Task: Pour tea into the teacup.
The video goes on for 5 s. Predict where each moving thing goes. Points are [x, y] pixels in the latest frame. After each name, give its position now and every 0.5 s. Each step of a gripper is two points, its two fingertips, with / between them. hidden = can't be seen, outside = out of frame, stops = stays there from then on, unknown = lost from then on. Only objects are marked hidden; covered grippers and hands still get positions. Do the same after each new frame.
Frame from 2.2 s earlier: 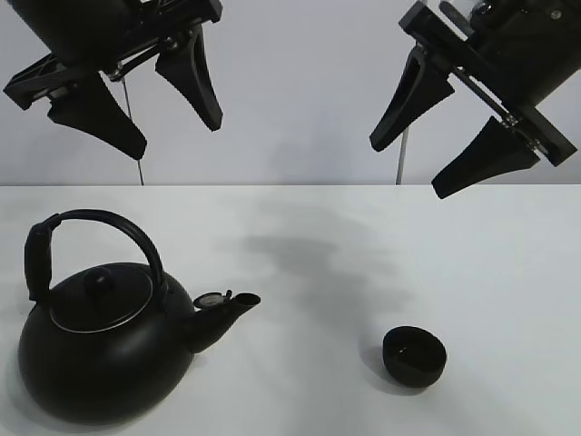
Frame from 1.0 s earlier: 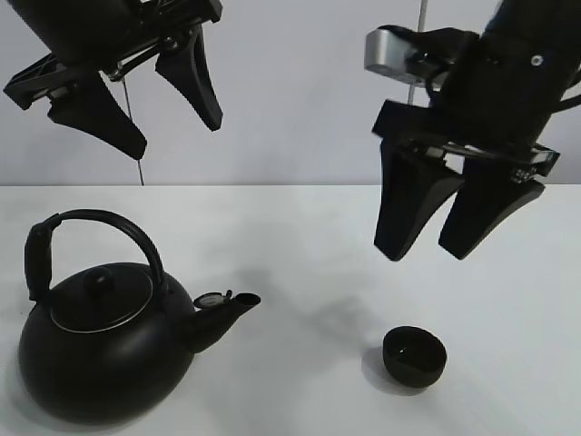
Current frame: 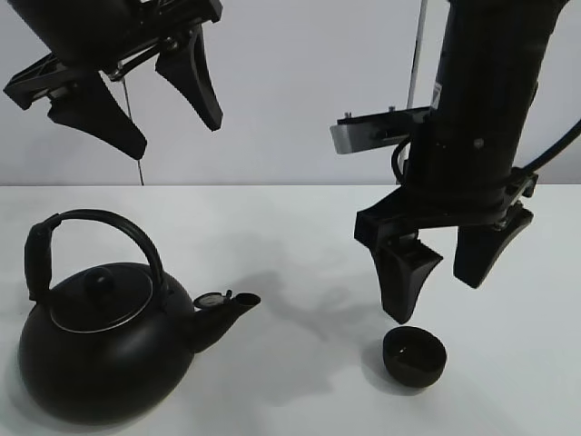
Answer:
small black teacup: [414, 357] [414, 357] [414, 357] [414, 357] [413, 358] [409, 350] [393, 300] [377, 292] [362, 294] [345, 310] [325, 319]
right gripper: [400, 322]/[473, 287] [389, 366]/[464, 332] [396, 369]/[462, 328] [392, 379]/[457, 334] [389, 391]/[450, 350] [389, 389]/[441, 355] [372, 333]/[423, 308] [360, 327]/[401, 304] [351, 329]/[382, 306] [338, 346]/[365, 318] [315, 355]/[344, 328]

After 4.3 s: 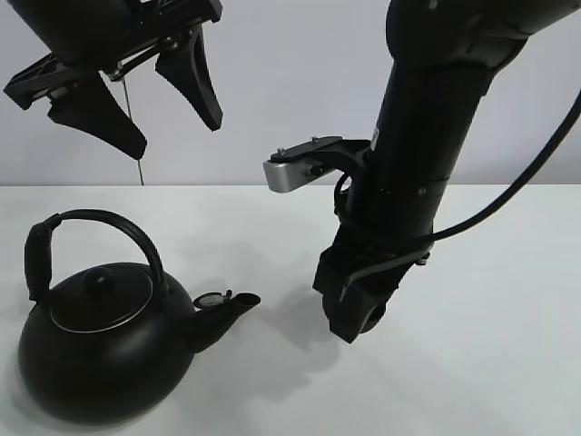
small black teacup: [354, 305] [334, 315] [314, 325] [294, 335] [293, 335] [285, 334] stops
right gripper: [348, 342]/[374, 314] [325, 351]/[353, 324] [303, 360]/[332, 333] [281, 369]/[311, 343] [280, 370]/[310, 343] [278, 378]/[324, 343] [293, 344]/[343, 316] [342, 299]/[401, 286] [432, 244]/[497, 244] [447, 228]/[513, 233] [449, 227]/[515, 233]

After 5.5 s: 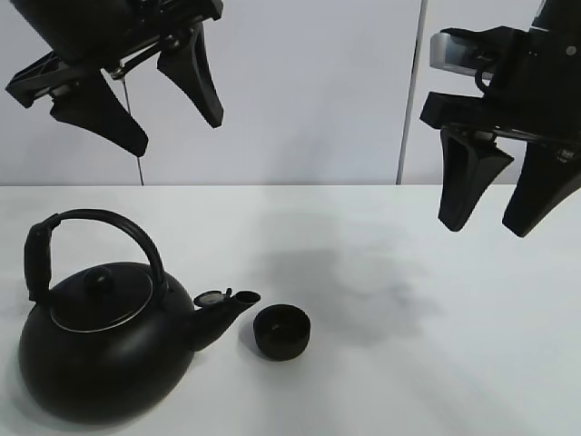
left gripper: [143, 154]/[217, 125] [144, 151]/[218, 123] [133, 158]/[209, 132] [131, 140]/[179, 133] [87, 61]/[156, 53] [66, 126]/[66, 100] [35, 209]/[37, 184] [13, 289]/[61, 237] [74, 297]/[84, 255] [72, 302]/[81, 263] [72, 302]/[71, 264]

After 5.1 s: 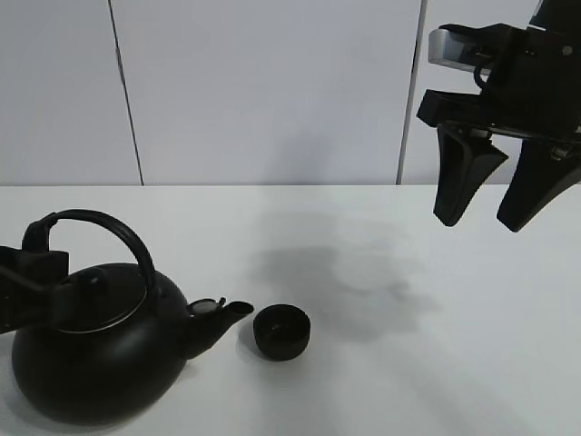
black teapot: [106, 336] [118, 331] [140, 272] [152, 250] [160, 250] [161, 267] [156, 276] [156, 278] [155, 279] [160, 273] [167, 263]
left gripper: [73, 302]/[68, 263] [88, 297]/[82, 257] [107, 231]/[100, 198] [124, 202]/[110, 178] [139, 203]/[123, 178] [147, 230]/[134, 193] [147, 240]/[132, 201] [150, 244]/[136, 202] [152, 247]/[138, 203] [157, 242]/[143, 198] [163, 233]/[149, 190]
right gripper: [448, 225]/[513, 231] [448, 225]/[513, 231] [448, 225]/[513, 231] [443, 224]/[508, 231] [439, 222]/[504, 230] stops

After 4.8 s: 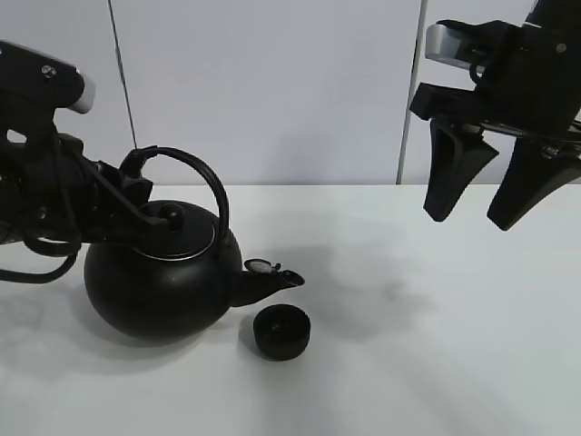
black teapot: [169, 263] [164, 264] [159, 265] [158, 266] [157, 266] [159, 264] [155, 267] [133, 285] [122, 293] [102, 325] [103, 333]
left gripper: [165, 233]/[151, 189] [161, 234]/[146, 191] [157, 235]/[143, 193] [156, 237]/[143, 193] [156, 238]/[143, 192] [157, 234]/[143, 191] [144, 229]/[129, 195] [115, 248]/[100, 213] [98, 257]/[86, 222] [76, 288]/[67, 251] [73, 296]/[67, 259]

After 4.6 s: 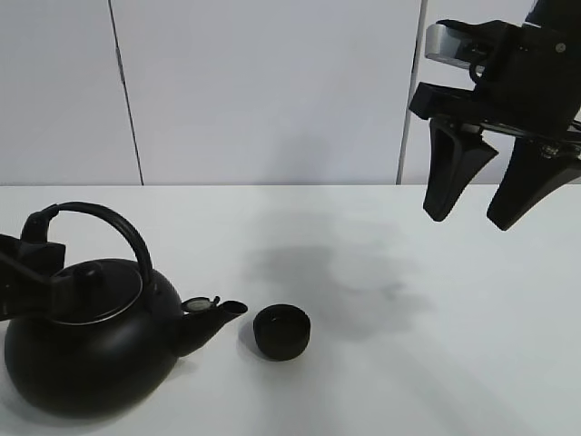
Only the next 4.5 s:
black teapot: [100, 330] [103, 334] [106, 338] stops
left gripper: [73, 292]/[64, 254] [73, 296]/[67, 259] [73, 300]/[69, 264] [72, 298]/[76, 264] [30, 324]/[51, 284] [22, 299]/[61, 256] [46, 170]/[105, 129] [68, 96]/[139, 59] [85, 119]/[156, 94] [99, 154]/[171, 133]

